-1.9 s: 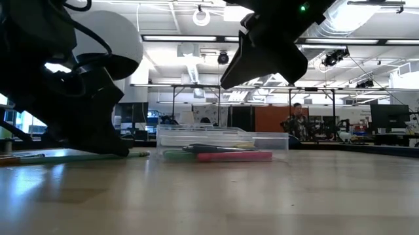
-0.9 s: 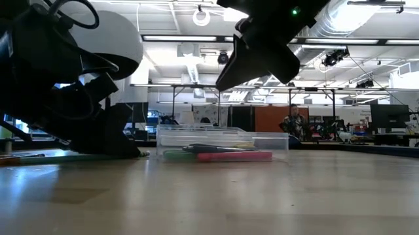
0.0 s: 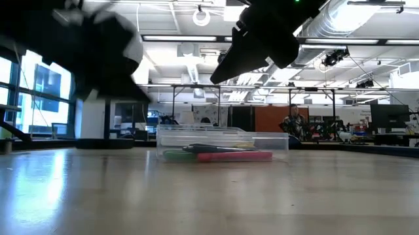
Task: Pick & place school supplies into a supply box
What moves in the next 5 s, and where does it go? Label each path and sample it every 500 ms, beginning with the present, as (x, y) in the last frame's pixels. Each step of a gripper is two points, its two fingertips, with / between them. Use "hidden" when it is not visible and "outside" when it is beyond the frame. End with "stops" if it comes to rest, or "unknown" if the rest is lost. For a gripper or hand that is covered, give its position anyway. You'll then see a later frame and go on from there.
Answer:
green pencil: (88, 97) (155, 97) (197, 116) (211, 139) (210, 148) stops
robot's left gripper: (150, 102)/(150, 102) (198, 110)/(201, 109) (241, 120)/(244, 119) (242, 121)/(247, 120) (188, 78)/(191, 76) (77, 41)/(80, 33) outside outside outside outside (10, 153)/(11, 153)
robot's right gripper: (213, 81)/(214, 78) (241, 44)/(242, 43) (257, 61)/(257, 60) (259, 68)/(259, 66) (260, 70)/(261, 68) (247, 84)/(248, 82) (210, 37)/(211, 37) (207, 31)/(207, 33) (207, 30)/(207, 33) (208, 34)/(208, 36) (208, 35)/(208, 37)

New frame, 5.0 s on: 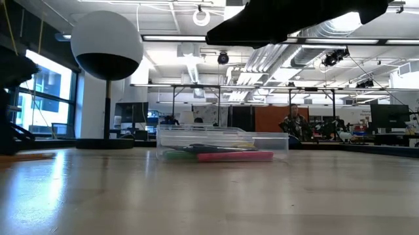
orange pencil: (26, 157) (56, 158) (64, 157) (64, 157) (64, 157) (102, 89) (181, 108) (217, 142) (217, 146) stops
robot's left gripper: (10, 153)/(11, 153) (85, 158)/(89, 156) (109, 156)/(116, 155) (117, 164)/(124, 165) (121, 164)/(123, 164) (163, 97)/(164, 97) (227, 115)/(229, 114) (263, 124)/(268, 122) (239, 150)/(243, 149) (224, 89)/(228, 86) (104, 51)/(109, 49)
robot's right gripper: (208, 35)/(208, 37) (209, 35)/(208, 37) (209, 35)/(208, 37) (213, 46)/(212, 48) (213, 48)/(213, 49) (211, 30)/(211, 32) (224, 31)/(226, 31) (254, 38)/(257, 35) (254, 40)/(257, 36) (255, 42)/(258, 39) (255, 45)/(258, 42)

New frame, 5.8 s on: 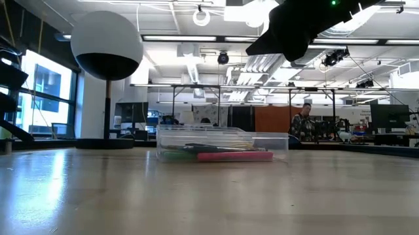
orange pencil: hidden hidden hidden hidden hidden hidden hidden hidden hidden (6, 159) (24, 159)
robot's left gripper: outside outside outside outside (46, 138)/(54, 136) (37, 173)/(45, 172) (24, 94)/(33, 94) outside outside outside (31, 163)/(42, 163)
robot's right gripper: (247, 52)/(250, 50) (246, 53)/(248, 51) (245, 54)/(247, 52) (245, 54)/(247, 52) (245, 55)/(248, 53) (244, 57)/(246, 55) (242, 58)/(244, 56) (241, 60)/(243, 58) (240, 60)/(242, 58) (240, 60)/(242, 59) (238, 63)/(240, 62)

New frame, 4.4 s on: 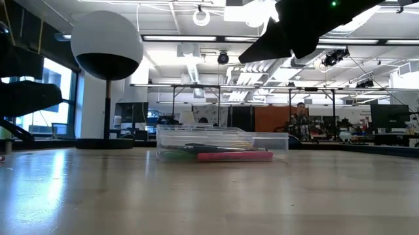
orange pencil: (2, 159) (20, 159) (37, 157) (45, 156) (53, 155) (83, 109) (145, 74) (179, 87) (193, 121) (202, 141) (202, 141)
robot's left gripper: outside (21, 160)/(32, 160) (60, 157)/(69, 157) (85, 158)/(92, 159) (100, 162)/(103, 162) (130, 122)/(132, 121) (194, 90)/(196, 90) (244, 112)/(246, 111) (241, 133)/(248, 132) (229, 84)/(233, 83) outside
robot's right gripper: (240, 60)/(242, 58) (238, 62)/(240, 61) (235, 66)/(237, 65) (234, 68)/(236, 66) (233, 71)/(235, 69) (232, 70)/(235, 68) (246, 66)/(248, 63) (290, 80)/(290, 78) (289, 79)/(289, 78) (280, 72)/(280, 72) (237, 56)/(236, 58)

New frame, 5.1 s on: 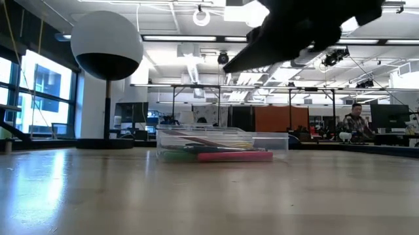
green pencil: (209, 149) (209, 149) (209, 149) (209, 149) (209, 149) (209, 149) (211, 149) (217, 149) (221, 149) stops
orange pencil: (216, 148) (216, 148) (216, 148) (216, 148) (216, 148) (215, 148) (217, 148) (223, 148) stops
orange pencil: (202, 141) (202, 141) (202, 141) (202, 141) (202, 141) (202, 141) (205, 142) (214, 143) (220, 145) stops
robot's left gripper: outside (70, 10)/(71, 8) (54, 50)/(59, 47) (58, 50)/(65, 44) (59, 49)/(65, 44) (59, 49)/(65, 44) (59, 49)/(65, 43) (64, 47)/(71, 41) (58, 50)/(66, 39) outside outside
robot's right gripper: (228, 66)/(226, 67) (205, 102)/(203, 102) (183, 111)/(181, 109) (186, 134)/(184, 130) (186, 132)/(184, 130) (190, 137)/(188, 136) (188, 148)/(188, 147) (204, 148)/(203, 146) (205, 140)/(203, 138) (209, 107)/(208, 106) (206, 103)/(205, 102)

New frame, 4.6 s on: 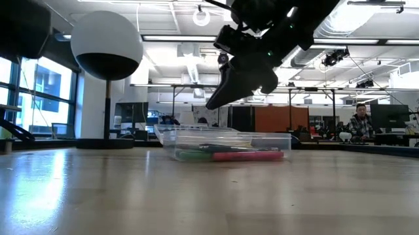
green crayon: hidden hidden hidden hidden (63, 168) (101, 163) (103, 163) (98, 162) stops
robot's left gripper: outside outside outside outside (92, 186)/(96, 187) (120, 170)/(126, 171) (122, 166)/(131, 166) (130, 140)/(137, 140) (130, 95)/(136, 94) (116, 136)/(123, 136) (112, 160)/(119, 161)
robot's right gripper: (209, 107)/(208, 106) (206, 103)/(205, 102) (204, 102)/(203, 101) (210, 112)/(209, 111) (203, 101)/(202, 101) (204, 103)/(203, 102) (205, 103)/(204, 103) (205, 103)/(203, 103) (203, 102)/(203, 102) (201, 99)/(200, 99) (201, 98)/(200, 98)

